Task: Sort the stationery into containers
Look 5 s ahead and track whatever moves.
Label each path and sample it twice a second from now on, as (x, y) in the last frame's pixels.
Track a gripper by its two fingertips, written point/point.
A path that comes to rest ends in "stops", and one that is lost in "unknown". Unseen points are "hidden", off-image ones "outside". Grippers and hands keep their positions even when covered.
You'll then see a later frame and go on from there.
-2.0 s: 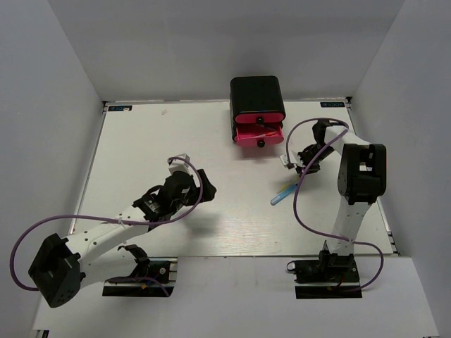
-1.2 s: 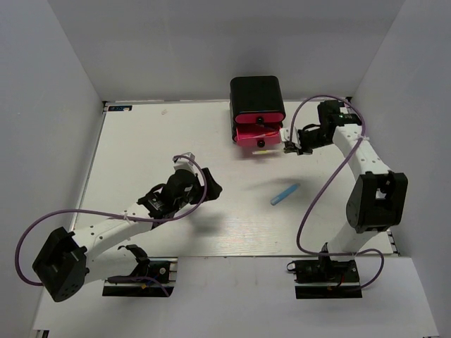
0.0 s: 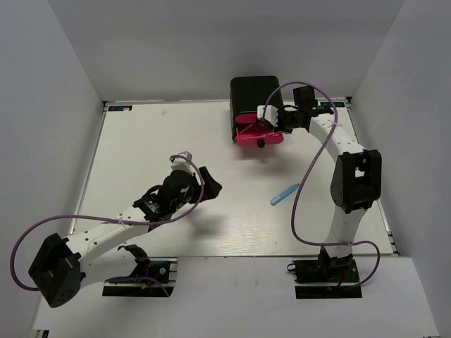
pink middle drawer: (259, 134) (259, 134) (259, 134) (257, 130) (258, 126) (259, 126) (259, 126) (258, 125) (256, 127) stops
pink bottom drawer: hidden hidden hidden (256, 137) (257, 136) (257, 136) (257, 135) (257, 135) (254, 140) (252, 145) (252, 146)
robot's left gripper: (201, 189)/(220, 186) (201, 189)/(220, 186) (200, 190)/(219, 187) (201, 191)/(220, 187) (204, 188)/(223, 184) (241, 163)/(241, 163) (253, 147)/(261, 143) (252, 141)/(259, 137) (252, 143)/(256, 140) (248, 156)/(253, 154) (239, 160)/(251, 155)
robot's right gripper: (271, 129)/(271, 125) (266, 139)/(266, 139) (267, 146)/(267, 146) (264, 135)/(264, 135) (264, 130)/(264, 130) (267, 160)/(277, 142) (287, 165)/(287, 165) (293, 166)/(293, 166) (286, 174)/(298, 163) (284, 193)/(284, 177) (291, 198)/(285, 182)

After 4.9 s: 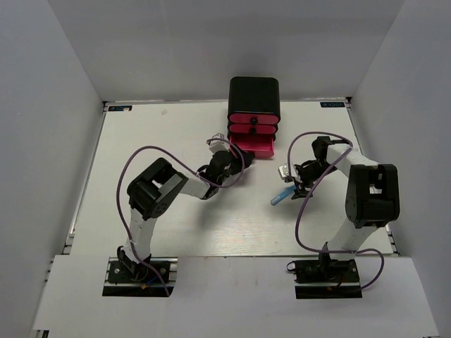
light blue pen: (285, 194) (285, 194) (279, 184) (255, 139) (252, 142) (248, 148) (247, 149) (247, 149) hidden hidden hidden
pink bottom drawer: (252, 146) (252, 146) (252, 146) (252, 146) (252, 146) (252, 146) (252, 146) (252, 145) (252, 140) (252, 138) (252, 136)
robot's left gripper: (240, 160)/(252, 155) (224, 166)/(237, 163) (202, 175)/(215, 171) (199, 179)/(212, 175) (199, 181)/(211, 177) (199, 181)/(212, 178) (199, 181)/(212, 178) (198, 183)/(211, 180) stops
robot's right gripper: (291, 198)/(285, 182) (291, 199)/(285, 188) (284, 187)/(283, 186) (261, 140)/(261, 137) (256, 144)/(257, 138) (253, 144)/(253, 144) (259, 167)/(259, 167) (258, 158)/(258, 158) (258, 144)/(258, 144) (258, 141)/(258, 141) (259, 139)/(259, 139)

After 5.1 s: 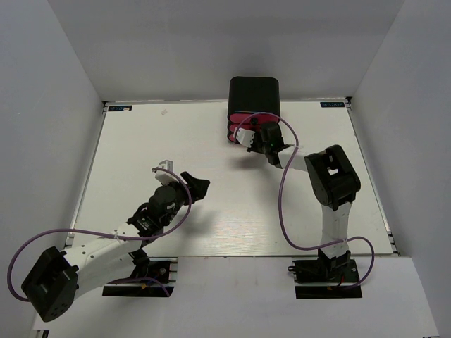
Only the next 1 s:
robot's right gripper: (259, 139)/(259, 139) (258, 142)/(258, 142) (254, 156)/(261, 142)

